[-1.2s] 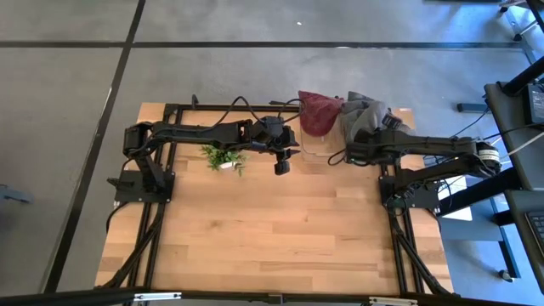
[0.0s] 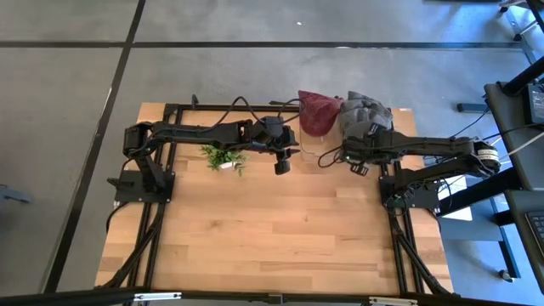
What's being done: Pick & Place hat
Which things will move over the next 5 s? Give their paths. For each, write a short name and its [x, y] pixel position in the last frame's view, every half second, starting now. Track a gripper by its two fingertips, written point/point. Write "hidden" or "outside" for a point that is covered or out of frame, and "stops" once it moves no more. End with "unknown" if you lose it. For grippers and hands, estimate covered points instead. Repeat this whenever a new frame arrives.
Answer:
robot's left gripper: [299, 145]/[299, 150] [298, 146]/[299, 152] [298, 147]/[299, 152] [298, 147]/[299, 152] [298, 147]/[299, 152] [298, 146]/[299, 152] [301, 154]/[302, 159] [295, 139]/[296, 144] [263, 124]/[264, 129] [218, 131]/[220, 135] [210, 134]/[212, 137]
robot's right gripper: [362, 149]/[365, 143] [353, 147]/[356, 141] [353, 146]/[356, 142] [351, 136]/[355, 133] [354, 138]/[359, 135] [352, 147]/[356, 143] [354, 153]/[358, 149] [356, 136]/[360, 132] [348, 146]/[351, 142] [344, 165]/[345, 160] [346, 172]/[346, 167]

